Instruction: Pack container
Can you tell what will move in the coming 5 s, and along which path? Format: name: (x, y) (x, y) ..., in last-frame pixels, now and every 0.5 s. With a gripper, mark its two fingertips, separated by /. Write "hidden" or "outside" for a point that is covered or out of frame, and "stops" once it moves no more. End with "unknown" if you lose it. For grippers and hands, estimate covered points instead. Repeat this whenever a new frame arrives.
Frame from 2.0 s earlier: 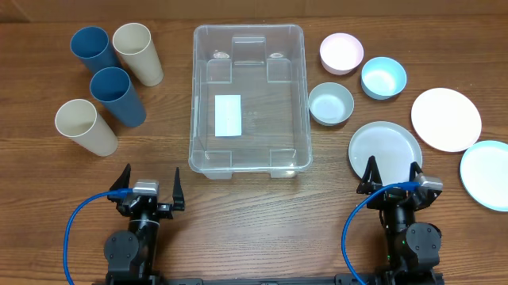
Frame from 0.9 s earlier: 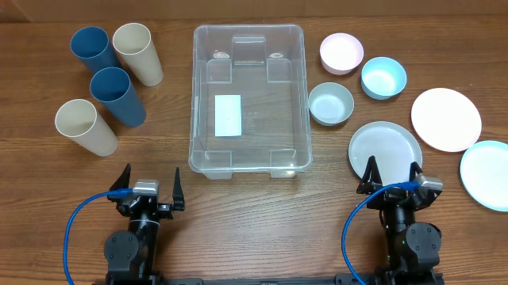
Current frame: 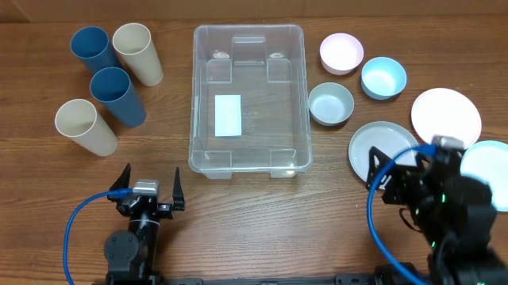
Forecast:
grey plate: (385, 154) (385, 154) (385, 154) (385, 154) (381, 156) (370, 159) (360, 162) (374, 121) (239, 132) (257, 117) (256, 120)
robot's right gripper: (369, 149)/(412, 154) (353, 160)/(389, 180) (369, 164)/(400, 192) (375, 162)/(391, 192) (367, 177)/(377, 201) (376, 185)/(376, 185) (379, 193)/(379, 193) (401, 150)/(402, 150) (325, 121)/(327, 122) (311, 128)/(313, 128) (309, 130)/(313, 131)

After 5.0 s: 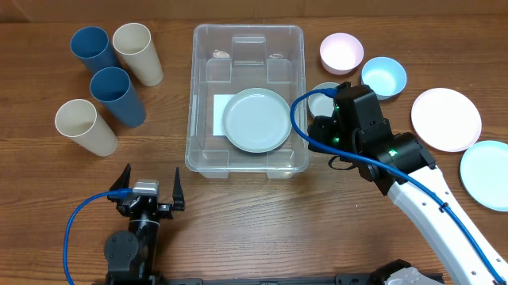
light blue plate: (494, 176) (494, 176) (494, 176) (494, 176) (494, 176) (491, 174) (474, 163) (480, 110) (350, 73) (273, 86) (256, 119)
pale pink plate: (446, 120) (446, 120) (446, 120) (446, 120) (446, 120) (444, 117) (431, 106) (428, 101) stops
robot's right gripper: (309, 130)/(313, 131) (310, 126)/(336, 132) (464, 147)/(474, 184) (492, 175)/(491, 205) (489, 186)/(490, 207) (479, 197)/(480, 208) (474, 201)/(474, 201) outside (378, 85)/(379, 85) (299, 99)/(300, 99) (289, 107)/(299, 109)

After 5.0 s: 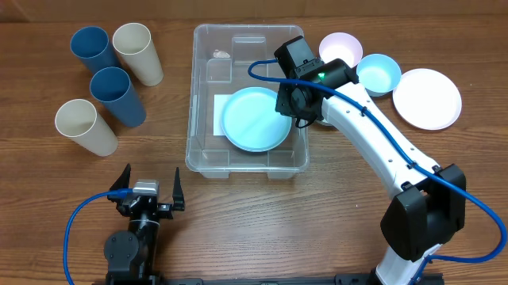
light blue plate: (256, 119) (256, 119) (256, 119) (256, 119) (255, 125) (253, 131) (252, 138) stops
robot's right gripper: (289, 107)/(299, 109) (285, 110)/(296, 109) (258, 119)/(271, 114) (245, 135)/(257, 130) (250, 154)/(261, 150) (243, 168)/(254, 164) (241, 127)/(261, 120) (349, 45)/(382, 61) (447, 100)/(466, 126) (438, 121)/(450, 138) (438, 132)/(439, 133)

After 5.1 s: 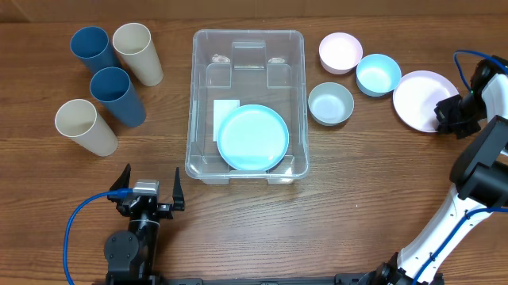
pale pink plate: (427, 101) (447, 97) (397, 102) (322, 110) (257, 120) (254, 139) stops
grey bowl: (331, 104) (331, 104) (331, 104) (331, 104) (331, 104) (331, 104) (331, 104) (331, 104) (333, 106) (335, 100) (317, 46)
robot's right gripper: (438, 132)/(439, 133) (466, 128)/(466, 128) (464, 76)/(464, 76) (336, 55)/(336, 55) (297, 123)/(297, 123) (274, 140)/(290, 138) (296, 79)/(319, 82) (355, 88)/(376, 99) (349, 119)/(355, 123) (359, 113)/(359, 113) (333, 57)/(333, 57)

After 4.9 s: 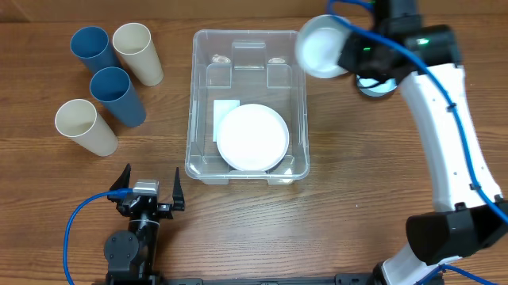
grey bowl: (325, 47) (263, 44) (265, 67) (268, 80) stops
light blue bowl: (379, 75) (379, 75) (379, 75) (379, 75) (379, 75) (379, 75) (378, 76) (377, 79) (386, 73) (356, 45) (287, 48)
robot's right gripper: (346, 61)/(346, 61) (289, 52)/(289, 52) (286, 76)/(286, 76) (286, 74)/(291, 74) (282, 62)/(289, 61) (386, 25)/(417, 42) (385, 82)/(404, 96) (381, 93)/(393, 102) (391, 99)/(391, 99) (397, 45)/(398, 45) (303, 42)/(306, 42)

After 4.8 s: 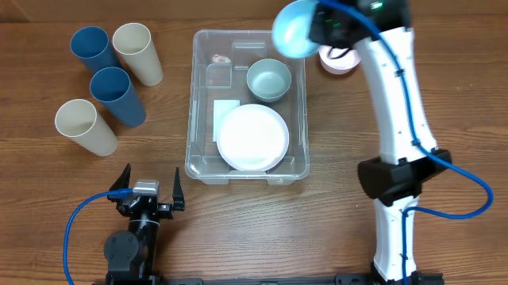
light blue bowl: (299, 28) (268, 78) (268, 78) (268, 78) hidden hidden hidden hidden (268, 78) stops
robot's right gripper: (325, 35)/(328, 35) (301, 61)/(304, 61) (281, 62)/(287, 62) (274, 80)/(279, 79) (269, 87)/(273, 87) (249, 88)/(254, 87) (248, 90)/(253, 89) (283, 29)/(308, 30) (345, 45)/(365, 54) (344, 73)/(352, 78) (360, 73)/(360, 73)

